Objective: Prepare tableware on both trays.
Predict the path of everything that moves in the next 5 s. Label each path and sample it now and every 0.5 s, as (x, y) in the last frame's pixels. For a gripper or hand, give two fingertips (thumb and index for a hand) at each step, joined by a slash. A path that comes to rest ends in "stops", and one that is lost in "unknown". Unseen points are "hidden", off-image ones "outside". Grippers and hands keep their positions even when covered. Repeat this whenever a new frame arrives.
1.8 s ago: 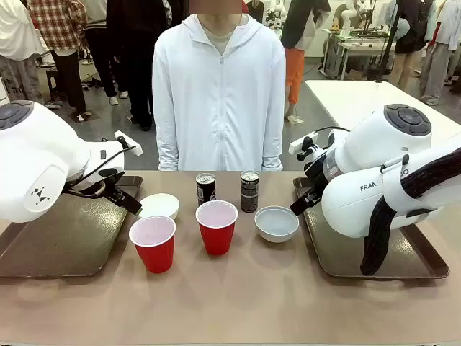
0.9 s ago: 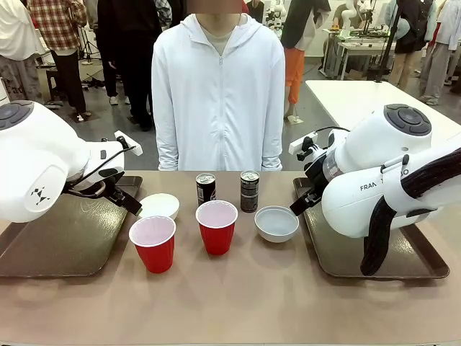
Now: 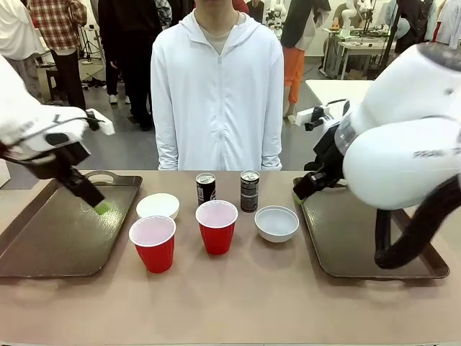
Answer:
black soda can: (249, 192) (249, 192) (249, 192) (249, 192) (249, 192) (249, 192) (249, 192) (249, 186) (216, 85) (223, 88) (335, 160)
hand on the right: outside outside outside outside outside (246, 167)/(250, 172) (243, 173)/(266, 185) (238, 181)/(254, 188) (202, 93)/(211, 90) (213, 94)/(218, 92) (322, 156)/(348, 156)
robot's left gripper: (101, 213)/(80, 196) (75, 223)/(57, 206) (68, 212)/(55, 212) outside outside outside outside outside (65, 159)/(33, 166) (119, 200)/(83, 193) (133, 194)/(99, 189)
robot's right gripper: (329, 190)/(299, 203) (341, 222)/(309, 232) (365, 208)/(335, 205) (441, 210)/(440, 183) (449, 239)/(446, 211) (452, 238)/(446, 211) stops

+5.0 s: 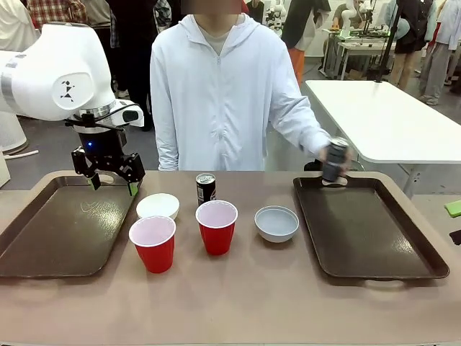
black soda can: (335, 160) (355, 173) (367, 180) stops
black soda can: (206, 192) (206, 192) (206, 192) (206, 192) (206, 192) (206, 192) (206, 192) (206, 192) (206, 192) (202, 189) (152, 178)
white bowl: (158, 209) (158, 209) (158, 209) (158, 209) (157, 209) (156, 208) (157, 203) (132, 190) (100, 181) (69, 173) (59, 187)
hand on the left: outside outside outside outside outside outside outside (189, 160)/(187, 166) (208, 172)/(195, 186) (215, 182)/(198, 196) (165, 176)/(144, 183)
hand on the right: (322, 156)/(348, 156) (344, 162)/(359, 156) (317, 169)/(324, 167) outside outside outside outside outside outside outside outside
robot's left gripper: (133, 194)/(99, 189) (144, 200)/(112, 195) (150, 201)/(121, 196) (155, 203)/(127, 199) (154, 207)/(134, 204) (146, 210)/(139, 209) (142, 203)/(140, 203) (113, 186)/(111, 185) (83, 183)/(82, 183) (45, 171)/(43, 171) (43, 189)/(42, 189)

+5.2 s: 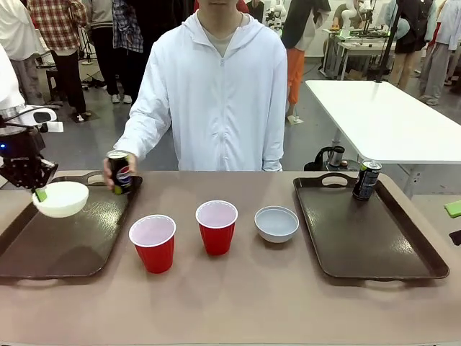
black soda can: (120, 172) (94, 184) (84, 188) stops
white bowl: (61, 199) (29, 209) (37, 217) (64, 223) (77, 227) stops
red plastic cup: (217, 226) (217, 226) (217, 226) (217, 226) (217, 226) (217, 226) (217, 226) (217, 226) (217, 226) (216, 226) (214, 207)
hand on the left: (134, 172)/(109, 175) (110, 183)/(80, 186) (110, 178)/(92, 178) outside outside outside outside outside outside outside outside
hand on the right: outside outside outside outside outside outside outside (241, 154)/(240, 160) (230, 170)/(241, 177) (212, 208)/(235, 222) (207, 200)/(230, 218)
robot's left gripper: (42, 200)/(40, 200) outside (6, 212)/(4, 212) (56, 232)/(54, 232) (70, 224)/(46, 224) (67, 224)/(43, 222) (55, 215)/(23, 210) (54, 212)/(17, 206) (54, 211)/(19, 206) (8, 159)/outside outside
robot's right gripper: (453, 240)/(447, 213) (453, 240)/(447, 213) (453, 240)/(447, 213) (453, 240)/(447, 213) (453, 240)/(447, 213) (453, 240)/(447, 213) (453, 240)/(447, 213) (453, 240)/(447, 213) (453, 239)/(447, 212) (424, 206)/(399, 182) (366, 182)/(329, 166)

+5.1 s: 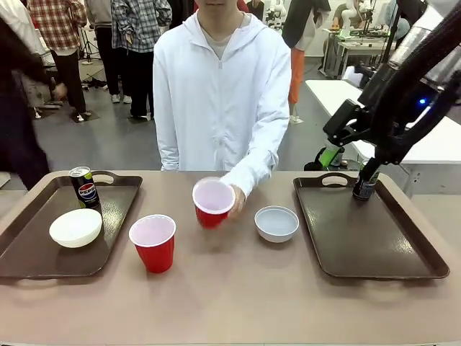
red plastic cup: (213, 202) (215, 149) (218, 96) (290, 167) (333, 193) stops
hand on the right: (206, 196)/(229, 214) (208, 148)/(225, 162) (210, 99)/(221, 109) (287, 164)/(303, 176) (315, 179)/(342, 178) (311, 151)/(321, 149) outside outside outside outside outside
robot's right gripper: (363, 179)/(324, 165) (370, 188)/(331, 178) (362, 184)/(324, 178) (328, 184)/(294, 184) (402, 214)/(354, 217) (392, 217)/(346, 219) (391, 210)/(345, 213) (335, 193)/(296, 194) (328, 196)/(292, 193) (325, 197)/(290, 193) (313, 212)/(280, 209)

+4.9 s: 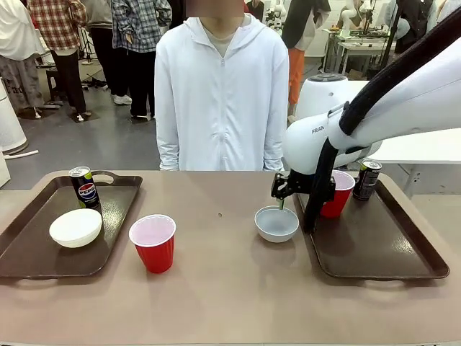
grey bowl: (277, 224) (277, 224) (277, 224) (274, 220) (293, 216) (317, 211) (336, 218) (356, 225) (363, 229) (357, 231) (357, 234)
red plastic cup: (153, 243) (153, 243) (153, 243) (158, 233) (179, 158) (204, 68) (168, 115) (131, 162) (109, 190) stops
hand on the left: outside (183, 153)/(183, 163) (171, 203)/(128, 223) (171, 212)/(134, 228) (179, 148)/(168, 165) (189, 66)/(209, 86) (167, 114)/(170, 124) (145, 161)/(130, 162) (146, 183)/(127, 181) (168, 172)/(158, 174) outside
robot's right gripper: (316, 210)/(283, 207) (304, 217)/(273, 215) (300, 223)/(283, 222) (291, 222)/(290, 222) (295, 217)/(293, 217) (344, 211)/(342, 211) (379, 233)/(377, 233) (389, 232)/(387, 232) (384, 228)/(382, 228) (380, 231)/(368, 231) (385, 228)/(365, 227)

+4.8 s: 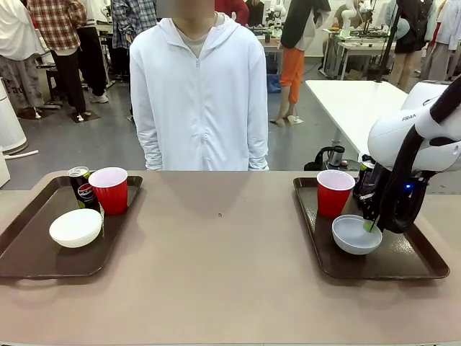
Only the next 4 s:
robot's right gripper: (387, 228)/(361, 228) (405, 225)/(373, 223) (432, 219)/(388, 218) (436, 221)/(390, 220) (435, 221)/(389, 220) (442, 209)/(402, 197) outside/(453, 154) (455, 191)/(457, 155) (455, 192)/(456, 156)

